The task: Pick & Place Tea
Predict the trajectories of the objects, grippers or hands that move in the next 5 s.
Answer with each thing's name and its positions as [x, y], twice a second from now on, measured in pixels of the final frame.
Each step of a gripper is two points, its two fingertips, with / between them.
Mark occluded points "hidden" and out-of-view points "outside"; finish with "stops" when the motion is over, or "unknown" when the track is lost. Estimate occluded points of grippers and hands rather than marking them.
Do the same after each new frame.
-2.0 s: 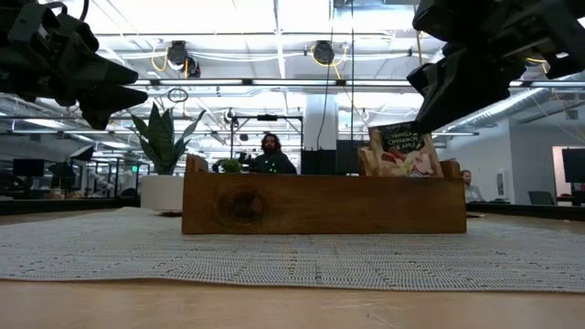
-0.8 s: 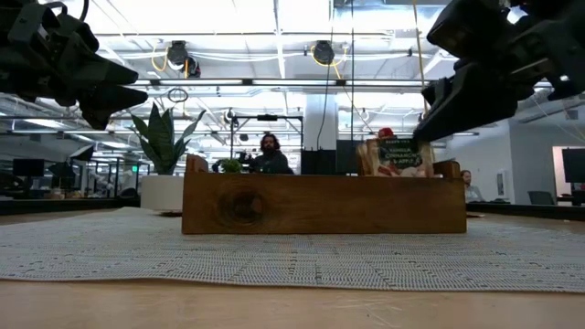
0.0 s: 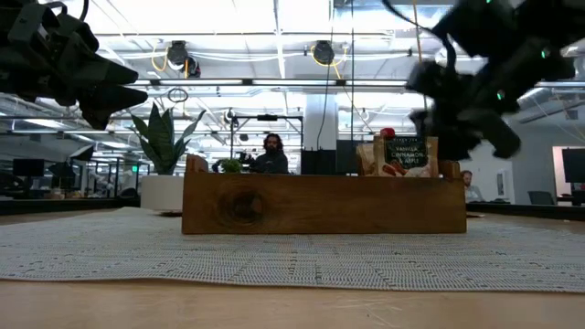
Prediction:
yellow mango tea packet: hidden hidden hidden hidden hidden hidden [483, 208] [440, 145] [364, 98] [322, 145] hidden
robot's right gripper: [392, 176]/[392, 176] [398, 181]/[398, 181] [392, 173]/[392, 173] [414, 164]/[418, 159] [424, 204]/[431, 200] [448, 225]/[452, 217] [467, 223]/[467, 222] [433, 155]/[433, 155] [347, 64]/[347, 64] [299, 154]/[299, 153] [301, 176]/[300, 169]

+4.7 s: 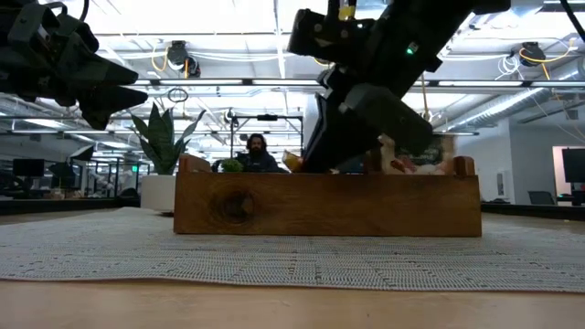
vanilla cinnamon tea packet: [417, 171] [418, 171] [419, 171] [420, 171] [429, 169] [433, 168] [433, 169] [433, 169] [433, 169] [434, 169] [424, 171]
robot's right gripper: [300, 175]/[300, 173] [299, 175]/[297, 166] [311, 125]/[308, 125] [320, 174]/[316, 175] [325, 177]/[319, 180] [327, 174]/[320, 178] [332, 162]/[325, 169] [319, 137]/[310, 136] [287, 84]/[287, 84] [316, 216]/[316, 216] [301, 198]/[301, 198]

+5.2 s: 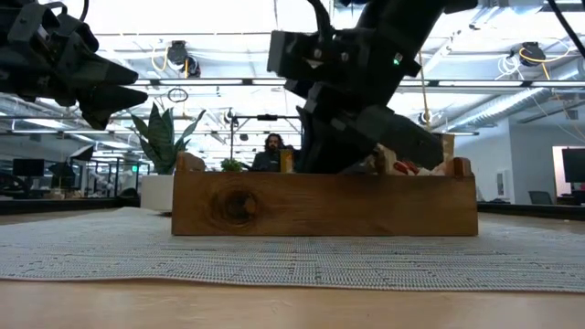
robot's right gripper: [296, 191]/[296, 191] [293, 155]/[293, 155] [376, 89]/[376, 89] [380, 149]/[385, 150] [387, 209]/[398, 213] [376, 207]/[387, 212] [380, 214]/[386, 216] [387, 215]/[387, 215] [373, 145]/[373, 145] [387, 64]/[387, 64] [373, 2]/[373, 2]

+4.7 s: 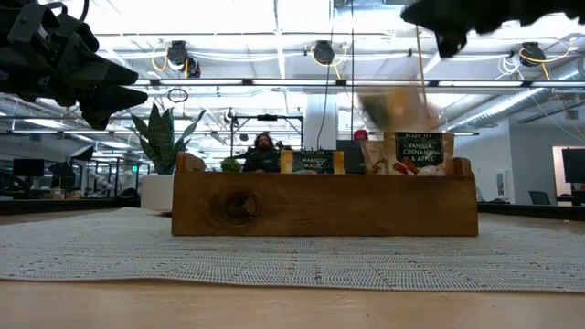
yellow mango tea packet: [399, 111] [405, 137] [407, 149] [403, 144] [400, 140] [382, 142] [349, 152] [315, 162] [311, 164] [314, 165] [316, 165]
robot's right gripper: [394, 20]/[394, 20] [380, 40]/[379, 41] [404, 104]/[391, 111] [389, 117]/[380, 122] [380, 120]/[380, 120] [359, 25]/[359, 25] [302, 83]/[302, 83] [305, 134]/[305, 134] [306, 129]/[306, 129] [306, 138]/[308, 138] [307, 124]/[309, 122]

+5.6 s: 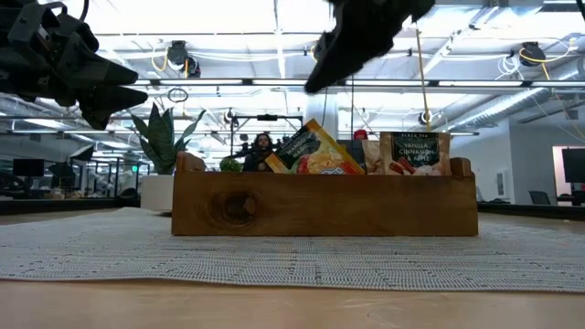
yellow mango tea packet: [316, 165] [317, 164] [317, 164] [327, 140] [338, 117] [335, 125] [313, 150] [310, 162] [325, 175] stops
robot's right gripper: [309, 89]/[304, 95] [304, 142]/[299, 142] [305, 135]/[305, 135] [283, 128]/[283, 128] [313, 106]/[313, 106] [333, 95]/[333, 95] [305, 130]/[305, 130] [307, 141]/[307, 141] [304, 110]/[309, 111] [327, 104]/[328, 101] [385, 140]/[385, 137]

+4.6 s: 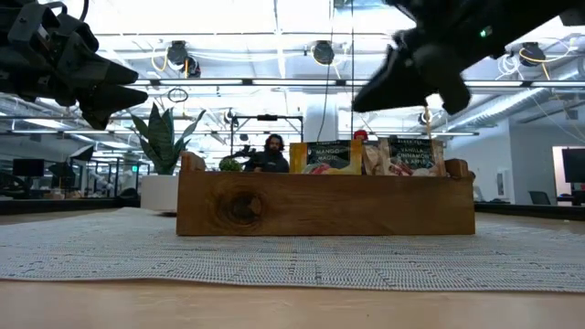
yellow mango tea packet: hidden hidden hidden hidden hidden hidden [364, 142] [348, 131] [331, 120] [341, 143] [337, 143]
robot's right gripper: [347, 111]/[347, 108] [386, 146]/[385, 144] [395, 195]/[398, 193] [369, 214]/[367, 210] [388, 235]/[386, 233] [383, 205]/[383, 205] [369, 104]/[369, 104] [317, 42]/[317, 42] [328, 111]/[328, 111] [337, 133]/[335, 130] [334, 130]/[333, 129]

